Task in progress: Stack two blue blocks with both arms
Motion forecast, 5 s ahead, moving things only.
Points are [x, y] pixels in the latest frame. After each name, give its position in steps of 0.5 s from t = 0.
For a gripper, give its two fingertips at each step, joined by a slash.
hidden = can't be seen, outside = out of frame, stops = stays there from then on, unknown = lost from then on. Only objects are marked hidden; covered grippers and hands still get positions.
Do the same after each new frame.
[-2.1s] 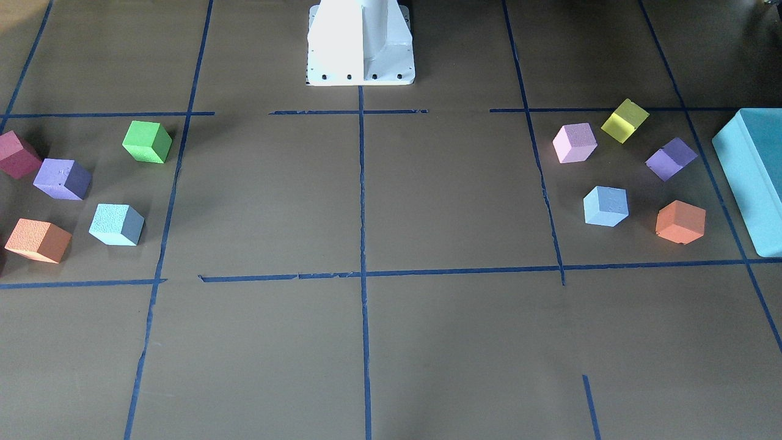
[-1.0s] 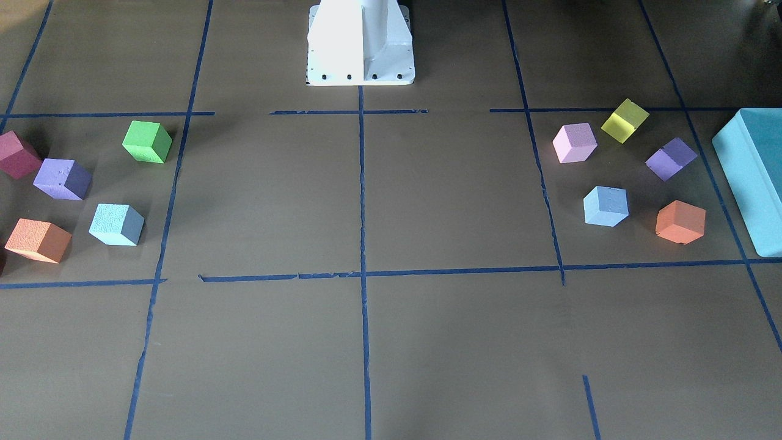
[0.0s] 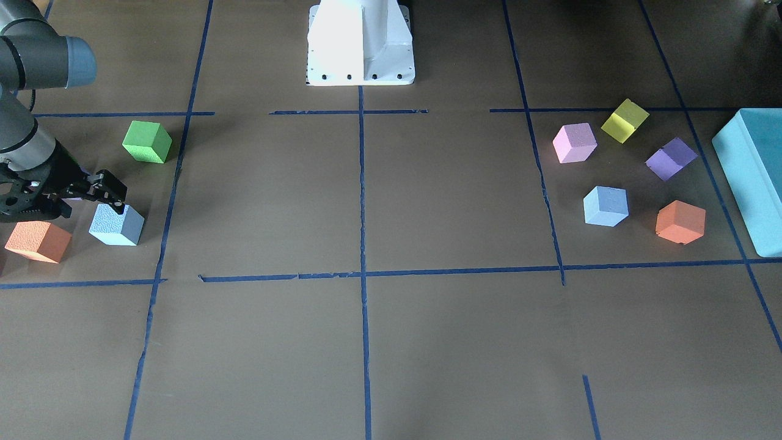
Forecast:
light blue block: [116, 225] [116, 225] [118, 225] [162, 229] [205, 233] [284, 232] [348, 228] [359, 225] [368, 224] stops
robot's right gripper: [121, 212]/[72, 215] [128, 214]/[80, 217] [137, 215]/[91, 218] [144, 224]/[105, 226] [190, 233]/[161, 237] [305, 223]/[277, 226] [377, 227]/[351, 227] [389, 223]/[353, 223] [384, 231]/[336, 232] [220, 236]/[161, 247] outside

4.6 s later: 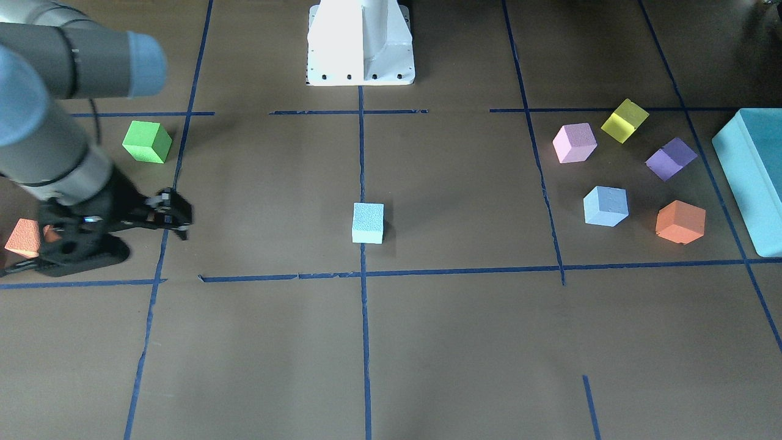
light blue block: [606, 207] [606, 207] [606, 207] [606, 207] [604, 207] [600, 207] [584, 208] [502, 207] [420, 206] hidden hidden
robot's left gripper: outside outside [734, 193]/[687, 182] [652, 207]/[608, 198] [641, 210]/[599, 204] [627, 213]/[593, 207] [606, 214]/[578, 209] [507, 208]/[477, 206] [398, 205]/[369, 204] [378, 209]/[349, 207] [385, 218]/[356, 215]
robot's right gripper: [176, 234]/[115, 248] outside outside stops

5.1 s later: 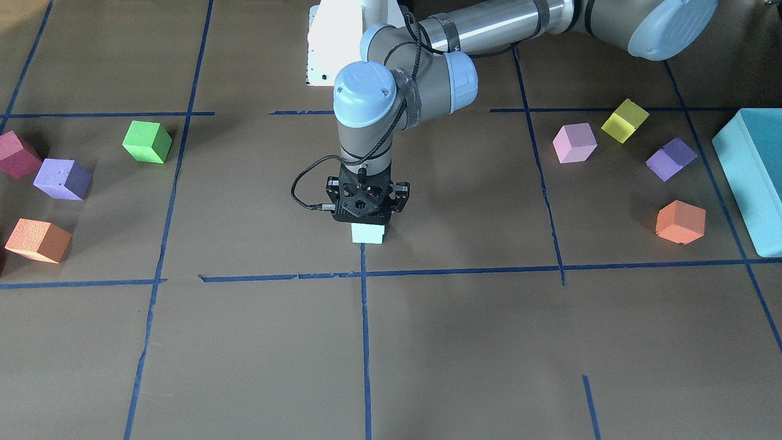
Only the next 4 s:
robot's left gripper: [386, 218]/[357, 216] [391, 212]/[346, 208] [441, 212]/[390, 206] [647, 227]/[593, 213] outside/[781, 174] outside outside stops

